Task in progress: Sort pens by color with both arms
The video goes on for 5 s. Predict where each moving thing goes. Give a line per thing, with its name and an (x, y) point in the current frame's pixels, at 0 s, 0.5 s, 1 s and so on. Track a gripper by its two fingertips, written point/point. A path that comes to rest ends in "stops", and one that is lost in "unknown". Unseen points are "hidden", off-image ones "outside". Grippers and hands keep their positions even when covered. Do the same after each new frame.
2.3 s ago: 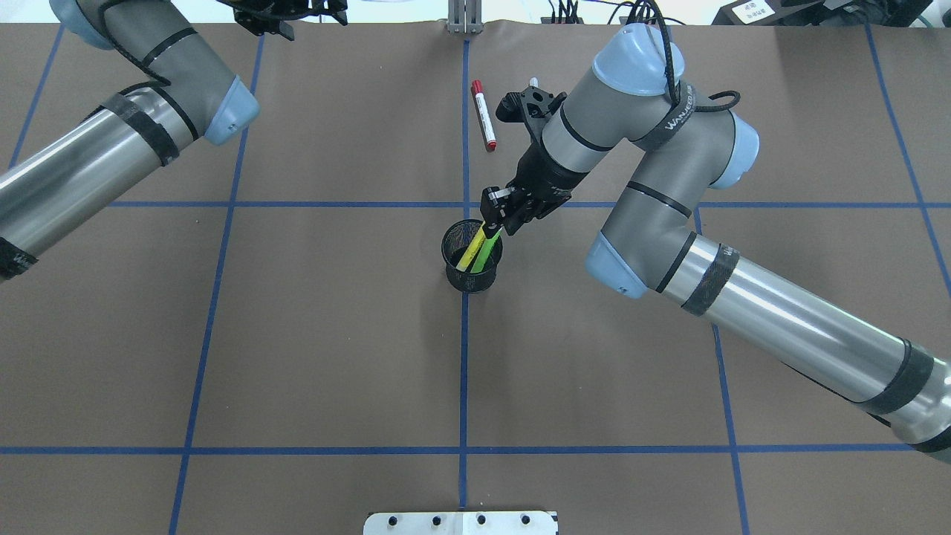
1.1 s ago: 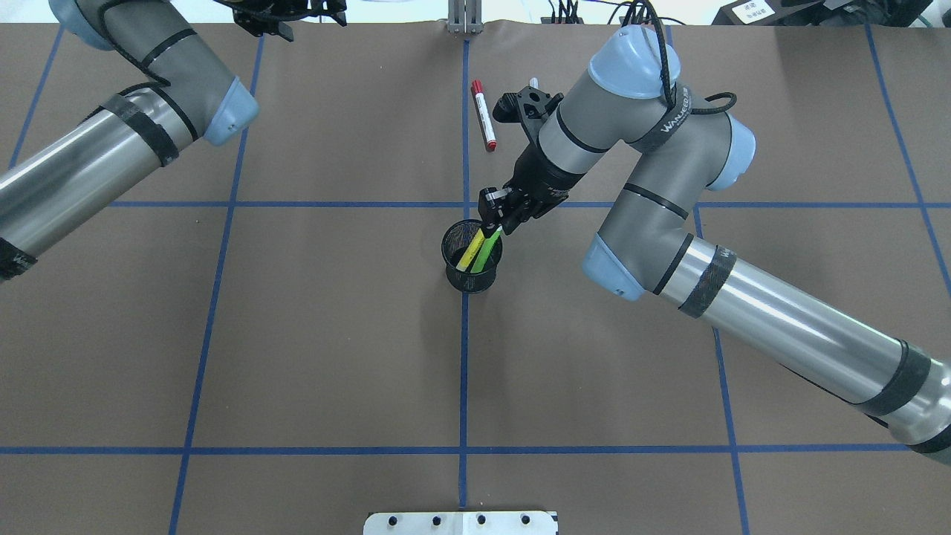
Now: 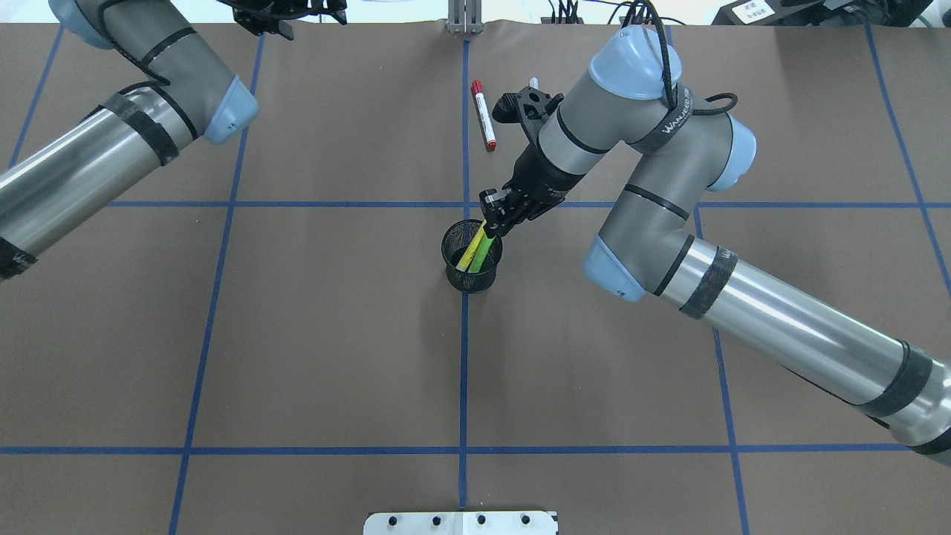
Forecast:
green marker: (481, 253) (476, 228) (486, 164) (495, 92) (496, 67) hidden hidden hidden hidden (459, 117) (459, 117)
robot's left gripper: (294, 34)/(343, 21) (295, 34)/(344, 20) (295, 34)/(344, 20) (288, 34)/(336, 20) (279, 40)/(327, 25) (263, 55)/(310, 40) (244, 47)/(292, 33) (234, 47)/(282, 32) (232, 46)/(279, 30) (259, 41)/(308, 22) (364, 73)/(421, 58)
robot's right gripper: (489, 233)/(498, 232) (487, 202)/(496, 201) (504, 138)/(514, 138) (510, 73)/(522, 73) (501, 52)/(513, 53) (471, 54)/(482, 55) (454, 81)/(464, 82) (454, 99)/(466, 99) (422, 83)/(470, 77) (440, 11)/(497, 8) outside

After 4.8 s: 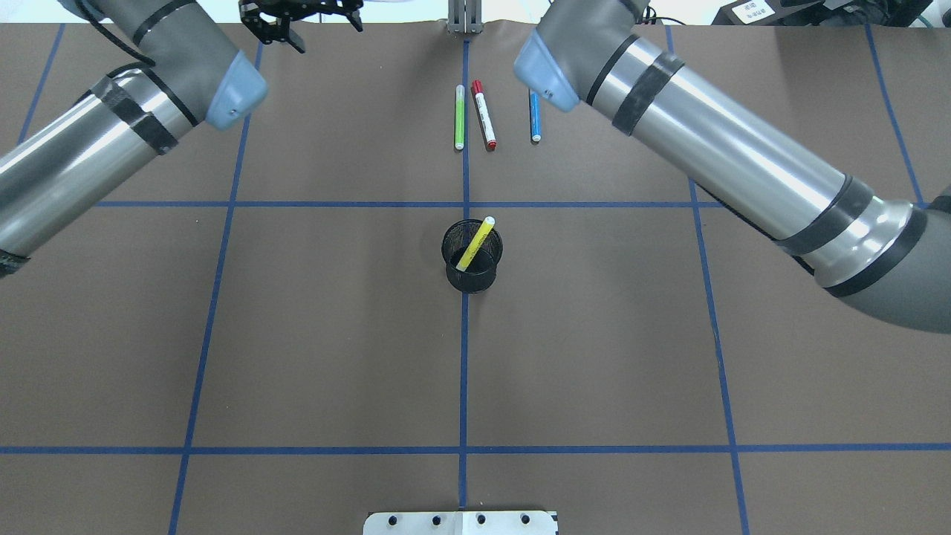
robot's left gripper: (310, 50)/(363, 31) (422, 113)/(484, 107) (468, 166)/(527, 171) (468, 198)/(528, 205) (473, 213)/(523, 221) (476, 223)/(514, 230) (478, 224)/(503, 228) (476, 223)/(498, 227) (478, 229)/(498, 233) (485, 229)/(496, 231) (486, 205)/(498, 207)
robot's right gripper: outside (580, 2)/(638, 16) (636, 36)/(693, 56) (657, 52)/(714, 71) (660, 56)/(717, 74) stops

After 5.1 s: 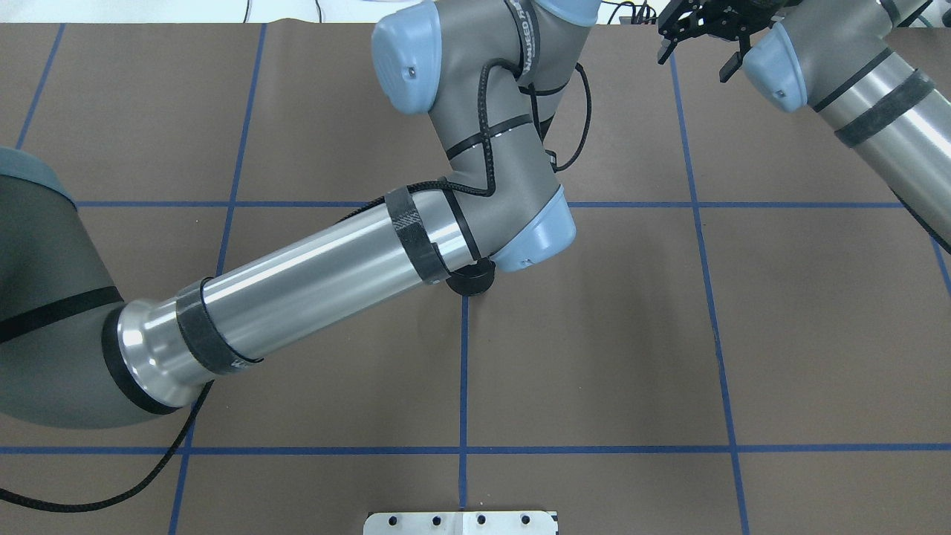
yellow marker: hidden hidden (400, 73) hidden hidden hidden hidden (429, 113) stops
robot's left gripper: (484, 199)/(496, 200) (449, 140)/(463, 140) (398, 60)/(412, 61) (389, 2)/(402, 2) outside (399, 45)/(409, 42) (415, 60)/(424, 57) (415, 63)/(425, 58) (389, 78)/(433, 71) (342, 52)/(394, 50) (207, 26)/(264, 43)
robot's right gripper: (661, 62)/(719, 78) (658, 58)/(715, 75) (657, 57)/(715, 73) (660, 58)/(718, 74) (659, 65)/(717, 80) (659, 67)/(717, 81) (659, 68)/(717, 82) (658, 67)/(716, 81) (657, 51)/(716, 65) (681, 35)/(741, 50) (744, 30)/(809, 39)

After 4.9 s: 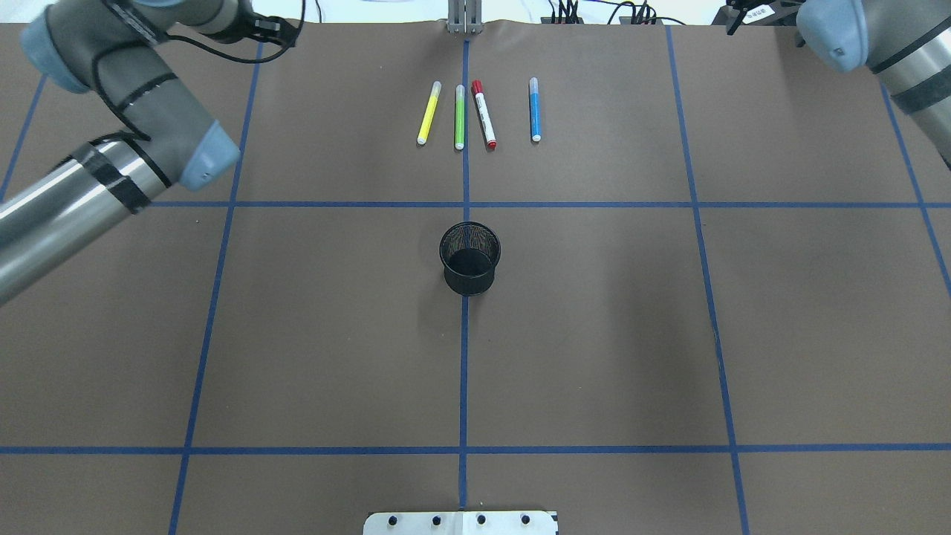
robot's left gripper: (230, 28)/(285, 41) (84, 16)/(143, 52) outside outside outside outside outside stops
robot's right gripper: (732, 32)/(796, 42) (829, 24)/(900, 27) (950, 57)/outside outside outside outside outside outside stops

